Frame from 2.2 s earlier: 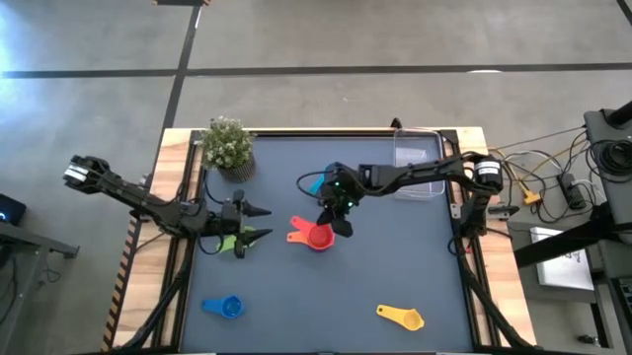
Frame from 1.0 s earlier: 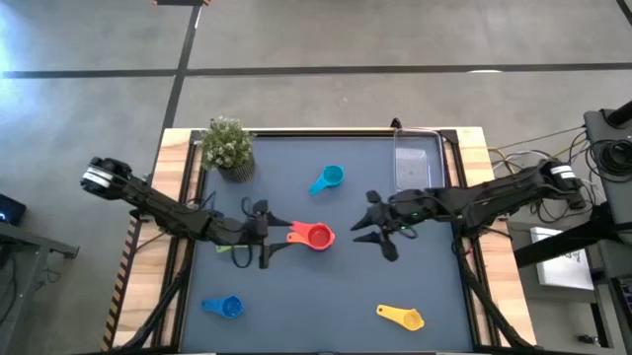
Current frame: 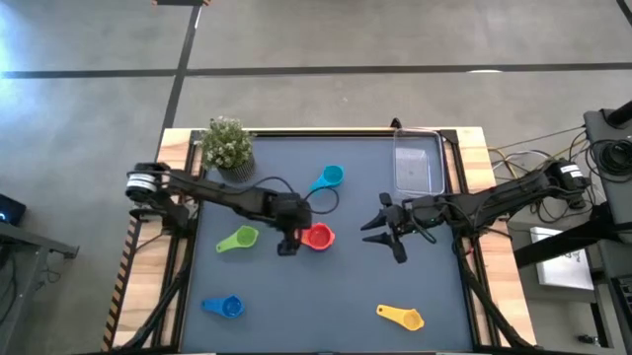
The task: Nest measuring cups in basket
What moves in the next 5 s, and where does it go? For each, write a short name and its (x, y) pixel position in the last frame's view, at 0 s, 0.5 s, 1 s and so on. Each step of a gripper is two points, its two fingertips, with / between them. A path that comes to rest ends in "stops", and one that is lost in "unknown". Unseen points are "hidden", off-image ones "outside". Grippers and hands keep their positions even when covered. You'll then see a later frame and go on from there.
robot's left gripper: (301, 222)/(300, 242) (299, 224)/(299, 244) (297, 231)/(297, 241) (292, 231)/(291, 245) (290, 223)/(289, 239) (287, 224)/(283, 239) (285, 224)/(281, 238) (285, 225)/(281, 239) (286, 226)/(282, 240) (289, 228)/(286, 241) (291, 228)/(288, 242)
robot's right gripper: (362, 239)/(360, 230) (362, 239)/(361, 230) (362, 239)/(360, 230) (362, 239)/(361, 230) (362, 237)/(360, 229) (359, 210)/(361, 202) (345, 189)/(348, 182) (340, 182)/(341, 175) (336, 181)/(336, 174) (336, 184)/(336, 177) (337, 181)/(337, 180)

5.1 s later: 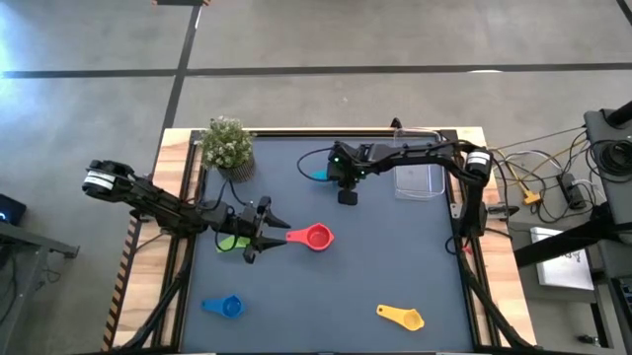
teal measuring cup: (333, 175) (321, 192) (310, 215) (309, 228) (310, 231) stops
robot's left gripper: (291, 228)/(288, 241) (286, 226)/(283, 239) (277, 221)/(274, 234) (277, 219)/(275, 232) (278, 219)/(275, 232) (278, 219)/(276, 232) (278, 219)/(276, 232) (280, 215)/(280, 227) (262, 216)/(265, 228) (251, 226)/(255, 238) (247, 235)/(251, 247)
robot's right gripper: (338, 180)/(338, 180) (323, 198)/(323, 198) (316, 226)/(316, 225) (315, 237)/(315, 237) (316, 241)/(316, 239) (307, 247)/(308, 238) (304, 261)/(304, 253) (327, 247)/(326, 240) (348, 238)/(347, 230) (349, 244)/(348, 236) (350, 244)/(348, 237)

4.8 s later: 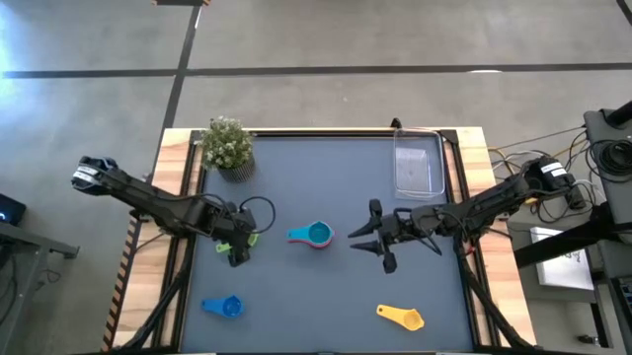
green measuring cup: (240, 239) (240, 239) (240, 239) (240, 239) (240, 238) (240, 238) (245, 235) (260, 237) (281, 243) (300, 241) (309, 235)
robot's left gripper: (246, 234)/(249, 246) (237, 230)/(242, 244) (234, 230)/(239, 246) (232, 229)/(238, 245) (228, 233)/(234, 249) (229, 234)/(235, 249) (231, 238)/(234, 245) (250, 234)/(253, 242) (272, 241)/(272, 250) (289, 237)/(289, 247) (300, 230)/(300, 240)

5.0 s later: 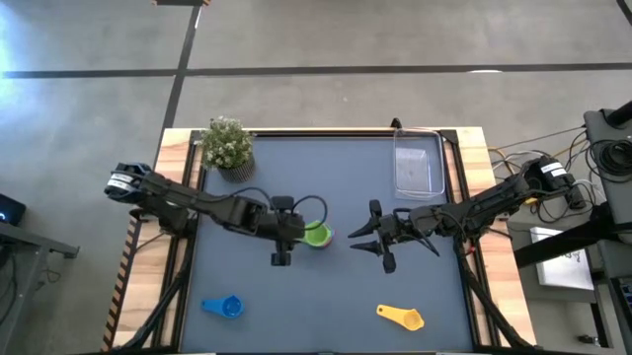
robot's left gripper: (300, 230)/(300, 240) (302, 234)/(301, 244) (303, 230)/(303, 239) (303, 230)/(303, 239) (303, 229)/(303, 239) (296, 227)/(297, 239) (280, 228)/(280, 241) (255, 259)/(255, 272) (235, 277)/(237, 290) (228, 289)/(230, 301) (226, 290)/(228, 298)
robot's right gripper: (350, 245)/(348, 238) (350, 245)/(348, 238) (350, 245)/(348, 238) (350, 245)/(348, 238) (350, 245)/(348, 238) (350, 245)/(348, 238) (350, 246)/(349, 238) (365, 246)/(363, 238) (371, 252)/(369, 245) stops

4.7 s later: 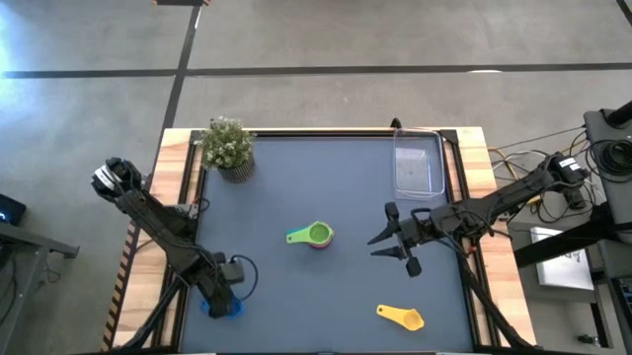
blue measuring cup: (224, 307) (223, 305) (244, 283) (280, 248) (303, 234) (312, 230) stops
robot's left gripper: (229, 289)/(231, 301) (227, 295)/(228, 297) (248, 277)/(248, 277) (286, 240)/(286, 240) (310, 226)/(310, 226) (312, 222)/(312, 223) (307, 217)/(308, 226) (301, 222)/(304, 234) (300, 218)/(308, 239) stops

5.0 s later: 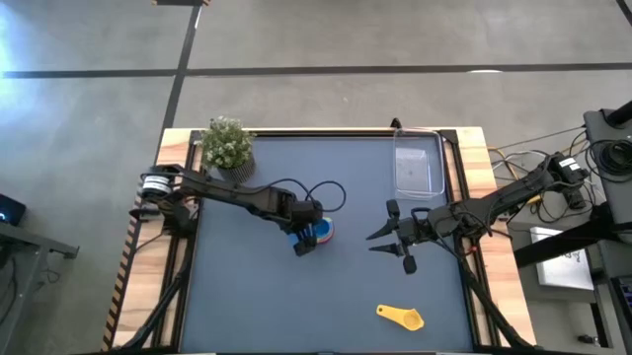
red measuring cup: (314, 231) (313, 230) (314, 228) (314, 228) (315, 228) (318, 229) (314, 236) (310, 244) (309, 242) stops
orange measuring cup: (314, 232) (313, 231) (314, 229) (314, 229) hidden (320, 231) (314, 237) (310, 245) (309, 242) stops
teal measuring cup: (313, 230) (311, 231) (313, 231) (314, 231) (315, 230) (318, 230) (313, 236) (309, 244) stops
green measuring cup: (315, 234) (313, 233) hidden hidden hidden (320, 231) (313, 237) (309, 244) stops
blue measuring cup: (312, 231) (309, 233) (312, 233) (313, 233) (314, 233) (317, 232) (312, 237) (308, 244) stops
purple measuring cup: hidden hidden (317, 227) (317, 227) hidden (322, 230) (315, 236) (311, 244) (310, 241) (313, 237) (312, 233)
robot's left gripper: (300, 221)/(309, 243) (299, 224)/(309, 245) (306, 229)/(316, 250) (305, 226)/(318, 246) (305, 226)/(318, 246) (306, 230)/(314, 243) (298, 241)/(299, 248) (288, 247)/(287, 254) (289, 250)/(288, 254) (297, 242)/(297, 247) (293, 245)/(293, 247)

